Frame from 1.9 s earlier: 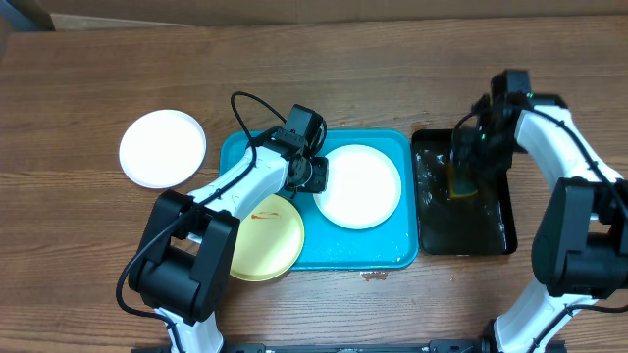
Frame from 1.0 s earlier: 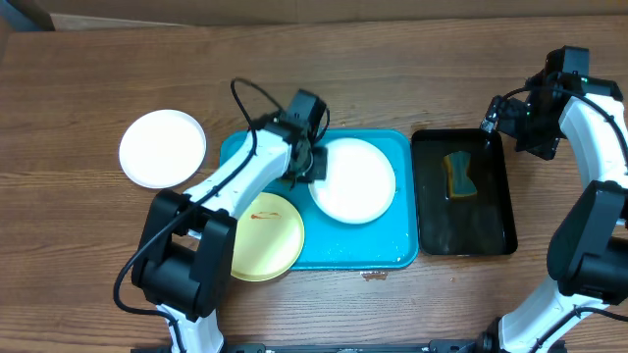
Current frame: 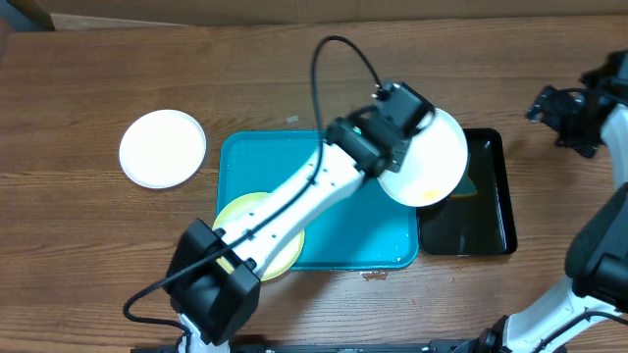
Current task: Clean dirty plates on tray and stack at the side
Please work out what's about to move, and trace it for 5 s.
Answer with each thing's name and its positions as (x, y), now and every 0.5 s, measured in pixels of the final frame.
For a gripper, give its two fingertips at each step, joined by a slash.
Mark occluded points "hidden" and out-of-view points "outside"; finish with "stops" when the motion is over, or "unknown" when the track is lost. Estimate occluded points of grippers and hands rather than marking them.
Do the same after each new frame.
white plate: (423, 157) (457, 157) (471, 154) (444, 162) (273, 107) (147, 128) (145, 138) (162, 146) stops
robot's left gripper: (377, 138)/(377, 138) (431, 140)/(431, 140) (452, 135)/(452, 135) (406, 139)/(406, 139) (220, 121)/(220, 121) (96, 157)/(96, 157) (110, 173)/(138, 138) (185, 198)/(205, 176) (239, 230)/(268, 219) (223, 271)/(242, 255) (236, 278)/(245, 269)

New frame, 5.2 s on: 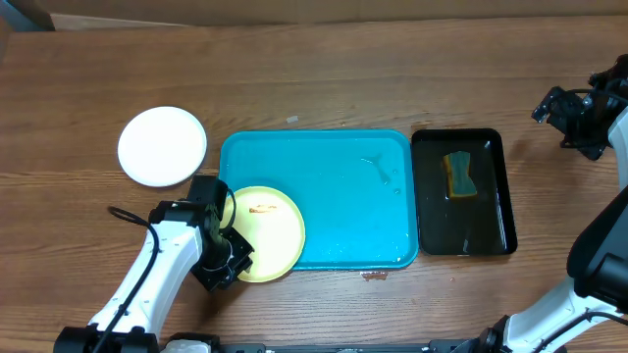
yellow plate: (260, 234) (281, 267) (275, 290) (276, 286) (282, 264) (303, 228) (305, 213) stops
robot's left gripper: (239, 279)/(246, 272) (244, 278)/(247, 275) (229, 281)/(256, 264) (226, 287)/(243, 278) (239, 291)/(239, 291) (262, 247)/(262, 247) (257, 232)/(271, 224) (248, 245)/(248, 244) (247, 244)/(247, 243) (250, 254)/(250, 254) (254, 259)/(254, 259)

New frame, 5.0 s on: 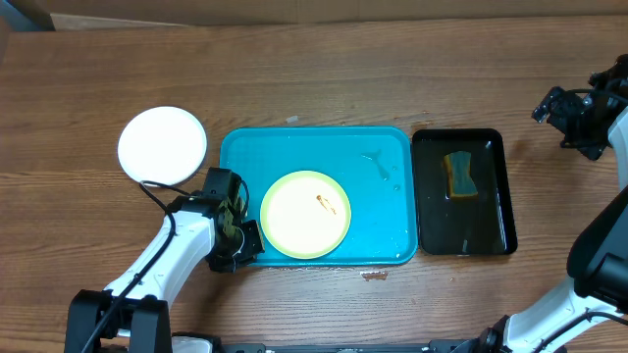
yellow plate: (305, 215) (305, 215) (306, 215) (314, 217) (319, 216) (322, 216) (326, 197) stops
robot's left gripper: (254, 259)/(254, 259) (249, 237)/(268, 232) (265, 238)/(272, 237) (274, 211)/(275, 210) (265, 204)/(278, 201) (277, 212)/(282, 212) (277, 192)/(288, 191) (281, 197)/(287, 196) stops
robot's right gripper: (536, 113)/(573, 141) (535, 113)/(573, 141) (536, 113)/(573, 141) (536, 113)/(573, 141) (535, 113)/(573, 141) (536, 113)/(573, 141) (535, 113)/(573, 141) (536, 113)/(573, 141) (527, 103)/(560, 131) (475, 117)/(511, 139) (445, 168)/(490, 178)

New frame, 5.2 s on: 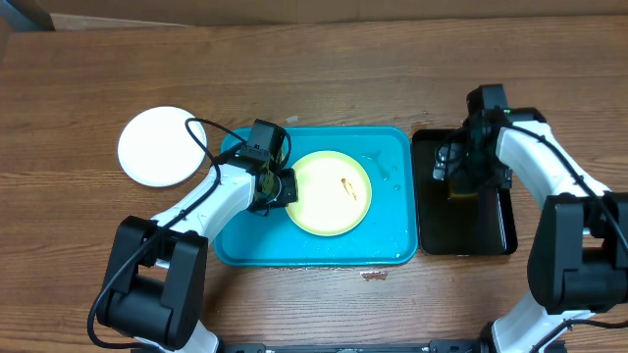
robot's right gripper: (443, 178)/(484, 186) (450, 186)/(477, 191) (447, 179)/(483, 185) (456, 175)/(466, 177) (456, 180)/(467, 182) (462, 181)/(462, 181) (459, 180)/(465, 181) (462, 181)/(462, 181) (470, 173)/(470, 173) (461, 178)/(461, 178) (466, 182)/(466, 182)

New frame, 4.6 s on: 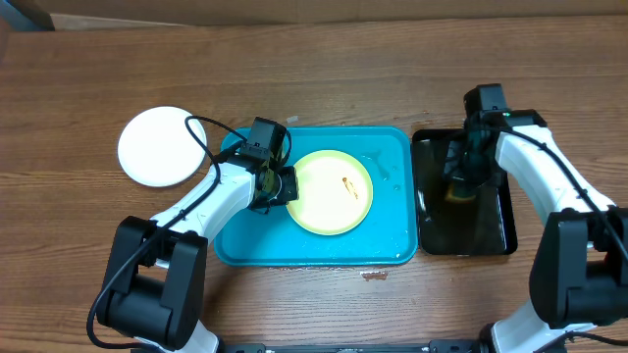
green and yellow sponge: (460, 182) (459, 177) (447, 175) (389, 179) (355, 184) (356, 188) (355, 188) (342, 194) (351, 165) (429, 147) (413, 144)
robot's right gripper: (461, 179)/(461, 179) (466, 182)/(466, 182) (442, 165)/(442, 165) (360, 171)/(360, 171) (358, 178)/(358, 178) (357, 183)/(358, 182) (356, 179)/(356, 179) (337, 190)/(337, 190) (337, 160)/(337, 160) (441, 141)/(441, 141) (392, 142)/(392, 142)

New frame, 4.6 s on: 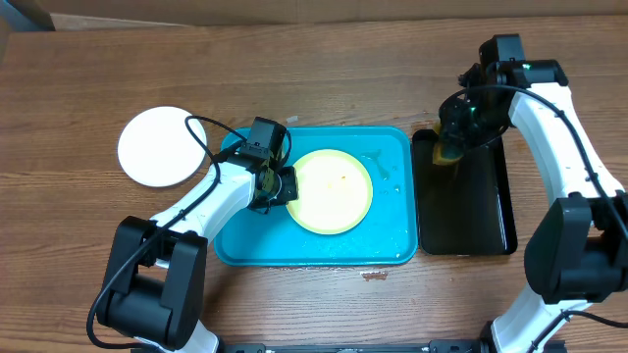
green and yellow sponge: (447, 144) (405, 144) (362, 143) (327, 145) (324, 154) (332, 158) (348, 157) (383, 155) (428, 171) (450, 188) (450, 187)
robot's right gripper: (441, 140)/(441, 140) (376, 145)/(376, 145) (330, 147)/(330, 147) (325, 141)/(325, 141) (320, 148)/(320, 148) (330, 159)/(330, 159) (339, 170)/(339, 170) (391, 147)/(391, 147) (452, 176)/(452, 176) (455, 146)/(484, 155) (535, 132)/(569, 166)

